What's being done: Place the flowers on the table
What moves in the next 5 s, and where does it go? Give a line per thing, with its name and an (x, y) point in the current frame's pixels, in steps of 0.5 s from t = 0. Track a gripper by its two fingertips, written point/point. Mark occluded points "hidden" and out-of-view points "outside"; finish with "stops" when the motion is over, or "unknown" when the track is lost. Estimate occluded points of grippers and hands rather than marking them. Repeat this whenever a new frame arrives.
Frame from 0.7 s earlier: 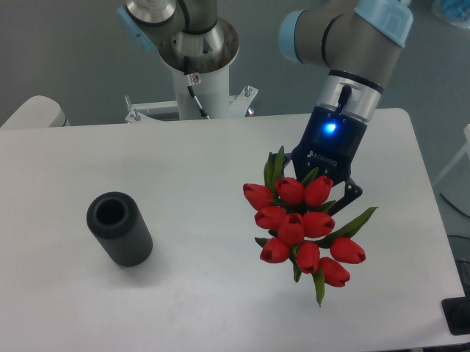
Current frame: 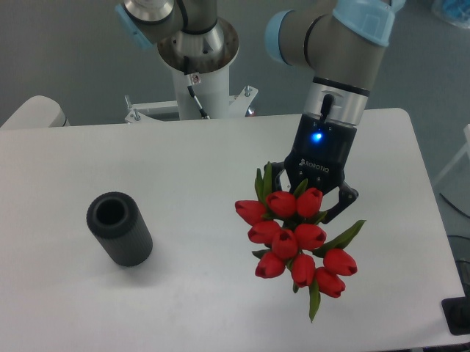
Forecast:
red tulip bouquet: (295, 235) (287, 243) (279, 252) (262, 244) (250, 247) (246, 253) (246, 257) stops
gripper: (299, 245)/(281, 237) (311, 243)/(293, 238) (297, 241)/(283, 236) (278, 230)/(268, 224) (259, 238)/(251, 231) (257, 246)/(249, 238) (268, 254)/(243, 230) (295, 255)/(262, 230) (339, 241)/(298, 213) (371, 219)/(331, 188) (372, 216)/(333, 185)

